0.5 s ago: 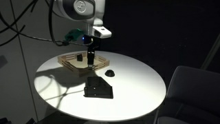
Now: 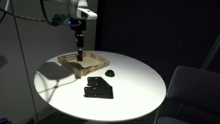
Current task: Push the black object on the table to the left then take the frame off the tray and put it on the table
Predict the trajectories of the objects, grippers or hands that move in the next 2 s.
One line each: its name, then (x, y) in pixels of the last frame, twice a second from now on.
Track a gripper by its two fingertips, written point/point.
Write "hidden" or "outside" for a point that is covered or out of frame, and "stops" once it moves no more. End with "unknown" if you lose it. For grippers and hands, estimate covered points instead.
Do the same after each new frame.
gripper: (81, 54)/(79, 48) (70, 44)/(67, 40) (68, 35)/(61, 33) (70, 29)/(61, 27) (69, 25)/(62, 24)

